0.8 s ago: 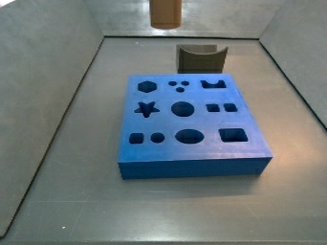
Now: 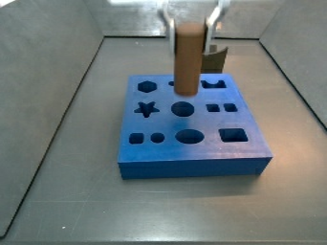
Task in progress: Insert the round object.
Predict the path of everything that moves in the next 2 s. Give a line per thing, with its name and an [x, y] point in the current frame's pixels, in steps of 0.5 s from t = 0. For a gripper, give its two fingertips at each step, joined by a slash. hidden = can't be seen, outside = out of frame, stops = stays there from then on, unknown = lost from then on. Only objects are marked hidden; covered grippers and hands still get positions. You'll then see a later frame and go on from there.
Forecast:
brown cylinder: [188, 60] [186, 77] [185, 84] [183, 98] [181, 108]
robot gripper: [173, 53]/[205, 53] [172, 71]/[202, 70] [172, 78]/[201, 77] [170, 93]/[198, 92] [169, 103]/[196, 102]

